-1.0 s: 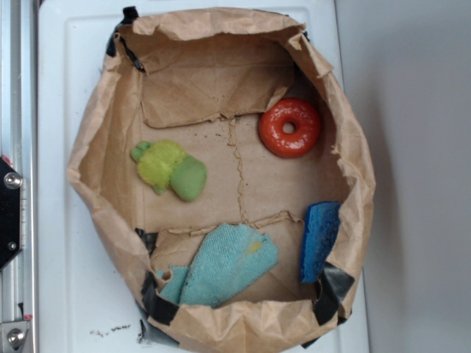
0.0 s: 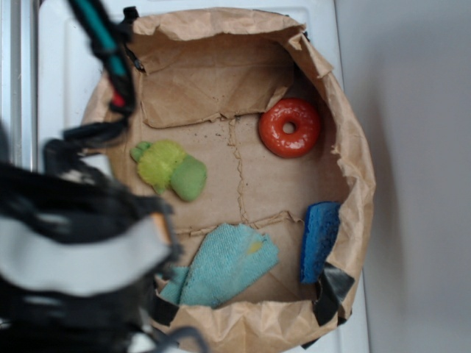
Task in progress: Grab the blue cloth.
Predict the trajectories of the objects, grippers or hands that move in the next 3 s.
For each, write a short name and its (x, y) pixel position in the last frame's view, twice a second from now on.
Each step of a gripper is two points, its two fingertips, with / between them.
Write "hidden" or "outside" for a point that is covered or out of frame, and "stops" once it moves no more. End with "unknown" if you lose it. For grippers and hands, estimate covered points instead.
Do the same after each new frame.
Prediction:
light blue cloth: (221, 266) (221, 266) (221, 266) hidden hidden (228, 257) (191, 202)
black robot gripper: (81, 213)/(88, 331) (194, 170)/(205, 260) (234, 191)/(239, 276) (241, 224)/(246, 278) (250, 249)/(252, 263) (262, 228)/(266, 246) (212, 158)/(217, 180)

